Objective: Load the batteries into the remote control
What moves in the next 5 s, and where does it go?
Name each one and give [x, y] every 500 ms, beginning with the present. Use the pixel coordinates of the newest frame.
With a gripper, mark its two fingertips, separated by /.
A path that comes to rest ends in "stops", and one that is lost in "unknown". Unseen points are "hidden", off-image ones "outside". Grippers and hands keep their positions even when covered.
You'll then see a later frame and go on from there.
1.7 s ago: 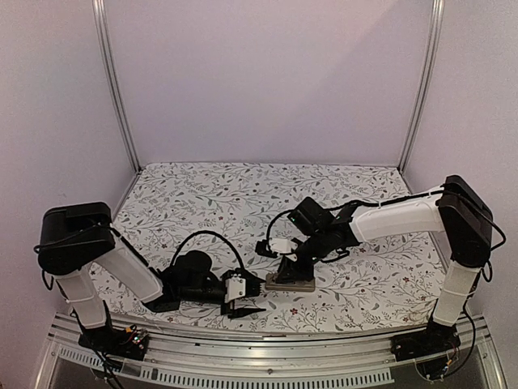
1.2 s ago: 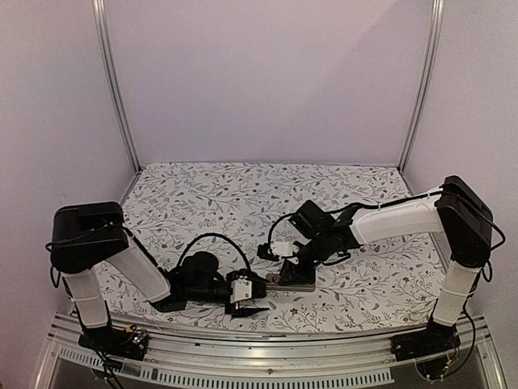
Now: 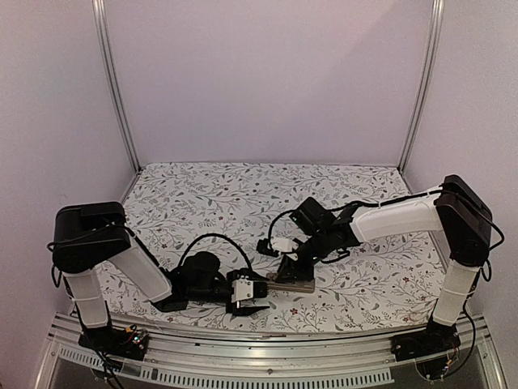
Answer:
robot's left gripper: [268, 281]/[268, 307] [267, 280]/[268, 306] [269, 278]/[269, 304] [270, 279]/[270, 305] [274, 276]/[275, 302] [276, 278]/[276, 302] [274, 278]/[275, 301] [273, 273]/[274, 297] [262, 267]/[265, 294] [269, 269]/[271, 290] [271, 274]/[273, 292]
robot's right gripper: [279, 280]/[279, 273] [279, 281]/[280, 274] [279, 280]/[280, 274] [280, 280]/[281, 274] [279, 281]/[281, 275] [279, 282]/[280, 274] [277, 284]/[279, 274] [272, 274]/[276, 260] [299, 244]/[313, 240] [309, 244]/[324, 244] [310, 248]/[320, 248]

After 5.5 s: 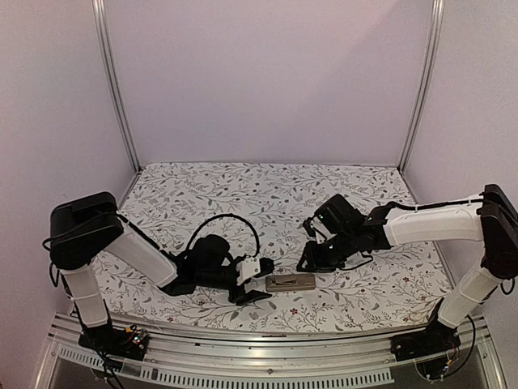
robot's left gripper: [268, 273]/[270, 296] [272, 272]/[274, 292] [279, 268]/[281, 284] [282, 269]/[284, 287] [283, 276]/[284, 292] [283, 277]/[284, 290] [283, 277]/[284, 289] [283, 277]/[284, 289] [282, 277]/[283, 290] [280, 276]/[281, 295] [267, 266]/[270, 290]
robot's right gripper: [298, 269]/[305, 269] [293, 268]/[300, 268] [292, 273]/[296, 273] [293, 276]/[296, 276] [293, 278]/[295, 278] [292, 280]/[293, 280] [293, 280]/[294, 280] [298, 244]/[304, 244] [290, 268]/[296, 268] [289, 270]/[295, 269] [283, 251]/[289, 238]

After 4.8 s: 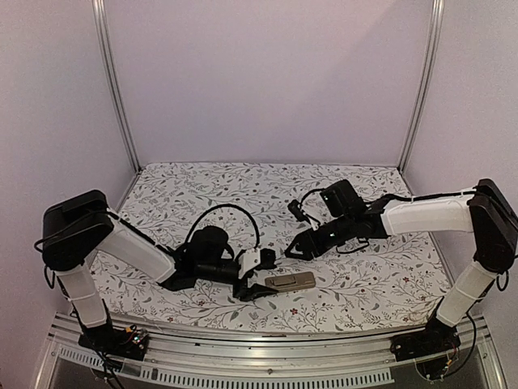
robot's left gripper: [275, 268]/[276, 292] [247, 263]/[256, 284] [242, 258]/[252, 278] [242, 259]/[253, 279] [242, 259]/[253, 279] [248, 259]/[257, 279] [251, 262]/[258, 280] [265, 263]/[268, 272] [270, 270]/[273, 278] [272, 271]/[274, 278] [272, 271]/[275, 286]
robot's right gripper: [286, 255]/[296, 249] [281, 272]/[279, 248] [282, 295]/[277, 273] [279, 291]/[276, 273] [280, 292]/[278, 276] [280, 292]/[278, 276] [277, 279]/[276, 258] [281, 258]/[282, 258] [284, 276]/[285, 276] stops

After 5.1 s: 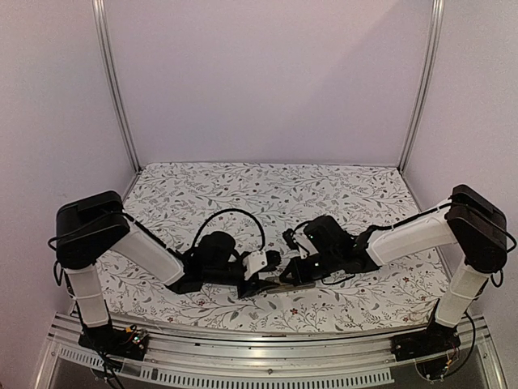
robot's left gripper: [276, 271]/[278, 286] [280, 277]/[282, 291] [279, 276]/[281, 290] [270, 261]/[274, 283] [230, 250]/[247, 277] [227, 245]/[246, 271] stops
robot's right gripper: [282, 278]/[282, 278] [282, 277]/[282, 277] [285, 265]/[285, 265] [286, 254]/[296, 244] [279, 280]/[274, 255] [281, 289]/[277, 272] [281, 288]/[278, 277] [279, 286]/[277, 278] [277, 287]/[274, 274] stops

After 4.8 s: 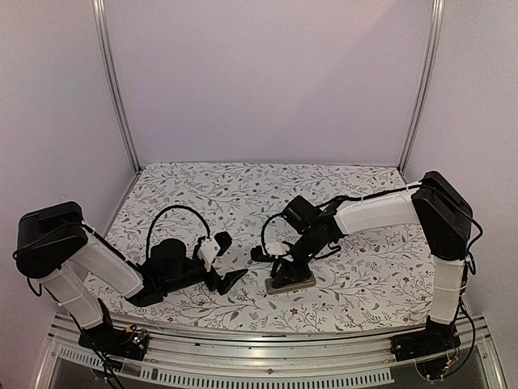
grey battery cover: hidden [285, 275] [285, 275] [284, 275] [281, 275] [275, 274] [271, 273] stops
robot's left gripper: [228, 244]/[246, 270] [228, 244]/[246, 270] [243, 249]/[255, 268] [250, 258]/[260, 277] [253, 256]/[264, 276] [254, 256]/[264, 276] [254, 255]/[264, 275] [252, 253]/[263, 272] [238, 248]/[252, 266] [237, 248]/[252, 266] [245, 253]/[258, 271]
robot's right gripper: [275, 287]/[273, 277] [272, 277]/[270, 264] [290, 269]/[288, 256] [286, 280]/[283, 267] [282, 278]/[279, 265] [283, 280]/[280, 269] [280, 276]/[278, 270] [278, 275]/[276, 266] [277, 249]/[285, 244] [274, 275]/[283, 273] [276, 277]/[281, 276]

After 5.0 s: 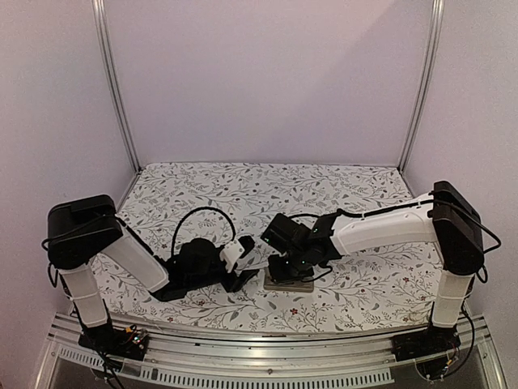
grey battery cover: [270, 273] [270, 273] [272, 273] [274, 272] [276, 274] [279, 280] stops
robot's left gripper: [245, 254]/[258, 271] [258, 269]/[263, 280] [267, 272]/[270, 279] [256, 276]/[259, 283] [265, 278]/[267, 285] [272, 286]/[274, 293] stops
robot's right gripper: [276, 277]/[281, 276] [278, 271]/[285, 269] [283, 271]/[291, 269] [286, 270]/[295, 269] [287, 273]/[292, 272] [287, 280]/[293, 279] [289, 282]/[292, 282] [288, 284]/[288, 284] [287, 277]/[287, 277] [291, 279]/[291, 279] [288, 283]/[289, 282]

